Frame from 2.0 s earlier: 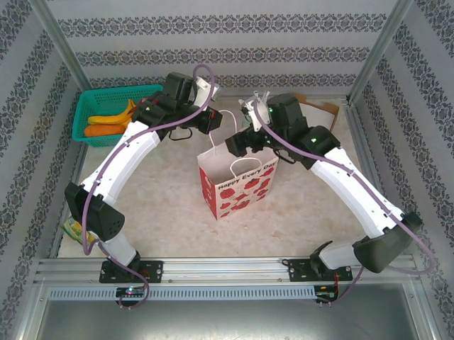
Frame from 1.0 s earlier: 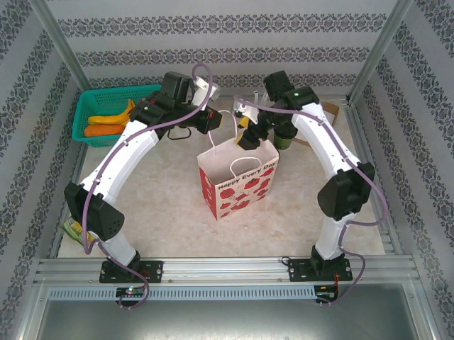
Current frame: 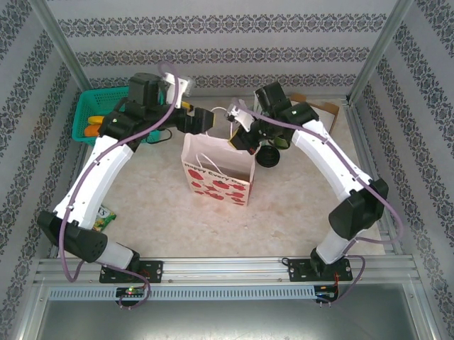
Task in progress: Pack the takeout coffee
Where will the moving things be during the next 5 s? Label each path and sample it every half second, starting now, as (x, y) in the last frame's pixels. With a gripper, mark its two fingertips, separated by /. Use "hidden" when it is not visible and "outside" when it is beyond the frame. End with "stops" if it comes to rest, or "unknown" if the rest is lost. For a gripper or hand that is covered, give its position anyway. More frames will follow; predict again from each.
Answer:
red and white paper bag: (219, 169) (214, 164) (217, 154) (216, 152) stops
green coffee cup with black lid: (284, 135) hidden (284, 135) (284, 135) (284, 135) hidden hidden hidden (285, 136) (288, 143) (290, 151)
robot's left gripper: (194, 108)/(214, 117) (130, 106)/(161, 100) (128, 124)/(158, 116) (133, 126)/(162, 118) (137, 127)/(165, 120) (139, 128)/(167, 121) (143, 125)/(170, 118) (146, 127)/(173, 121) (143, 134)/(170, 127) (143, 134)/(170, 127) (154, 133)/(180, 127)
robot's right gripper: (230, 144)/(230, 143) (232, 140)/(233, 140) (239, 140)/(240, 140) (235, 140)/(236, 140) (232, 139)/(232, 139) (226, 138)/(253, 134) (277, 130)/(304, 135) (285, 130)/(308, 136) (279, 128)/(301, 131) (278, 128)/(296, 130) (283, 140)/(301, 143)

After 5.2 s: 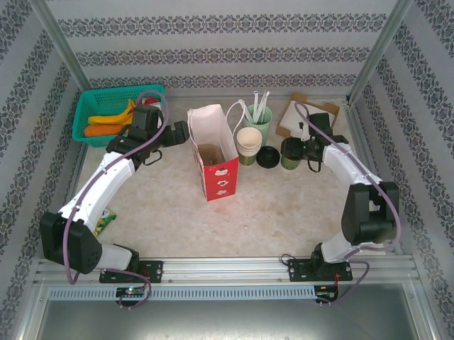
green coffee cup with black lid: (292, 154) (280, 171) (264, 177) (259, 179) stops
robot's right gripper: (286, 150)/(304, 153) (274, 169)/(293, 171) (256, 174)/(274, 171) (253, 179)/(271, 174) (251, 182)/(271, 176) (252, 170)/(277, 171) (250, 177)/(275, 179) (247, 178)/(272, 178) (248, 180)/(274, 178) stops

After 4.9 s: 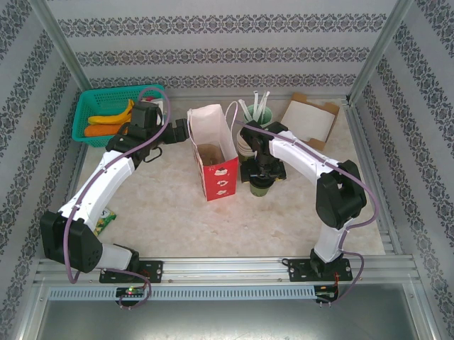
red and white paper bag: (214, 152) (214, 152) (214, 152) (214, 152) (214, 152) (212, 150) (215, 154) (219, 159) (223, 165) (220, 166) (218, 168)
green coffee cup with black lid: (260, 182) (260, 182) (265, 181) (269, 180) (272, 182) (273, 182) (272, 174) (270, 165) (268, 155) (251, 156) (233, 157)
robot's left gripper: (161, 129)/(186, 126) (161, 129)/(186, 126) (159, 129)/(184, 126) (158, 104)/(182, 102) (184, 97)/(200, 106) (198, 105)/(203, 109) (201, 116)/(201, 116) (204, 123)/(204, 123) (210, 126)/(210, 126) stops
robot's right gripper: (250, 182)/(275, 180) (250, 182)/(274, 180) (252, 181)/(274, 180) (260, 181)/(282, 178) (263, 184)/(286, 181) (264, 183)/(287, 181) (273, 191)/(297, 189) (277, 172)/(303, 170) (262, 156)/(287, 153) (242, 159)/(266, 154) (233, 151)/(258, 145)

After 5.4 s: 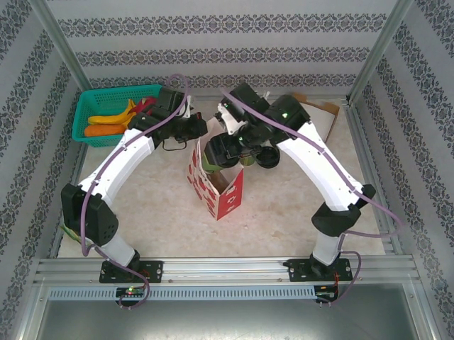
green coffee cup with black lid: (219, 157) (217, 160) (219, 162) (221, 163) (222, 164) (223, 167) (222, 170) (223, 173) (224, 175) stops
robot's left gripper: (206, 130)/(207, 130) (196, 131)/(211, 127) (180, 133)/(203, 133) (168, 139)/(192, 142) (173, 148)/(180, 149) (183, 152)/(183, 152) (176, 146)/(190, 152) (161, 125)/(186, 131) (180, 130)/(196, 139) (188, 138)/(188, 138) (184, 133)/(184, 133)
robot's right gripper: (213, 158)/(236, 152) (210, 163)/(233, 157) (206, 161)/(229, 156) (208, 165)/(231, 161) (214, 166)/(237, 161) (214, 171)/(237, 163) (214, 173)/(236, 164) (216, 178)/(237, 167) (217, 179)/(237, 167) (218, 180)/(237, 168) (215, 187)/(235, 173)

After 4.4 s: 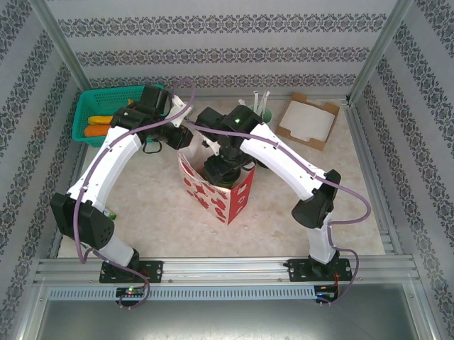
red and white paper bag: (218, 176) (213, 172) (208, 169) stops
robot's left gripper: (187, 137)/(191, 140) (184, 135)/(184, 135) (182, 129)/(182, 129) (184, 134)/(184, 134) stops

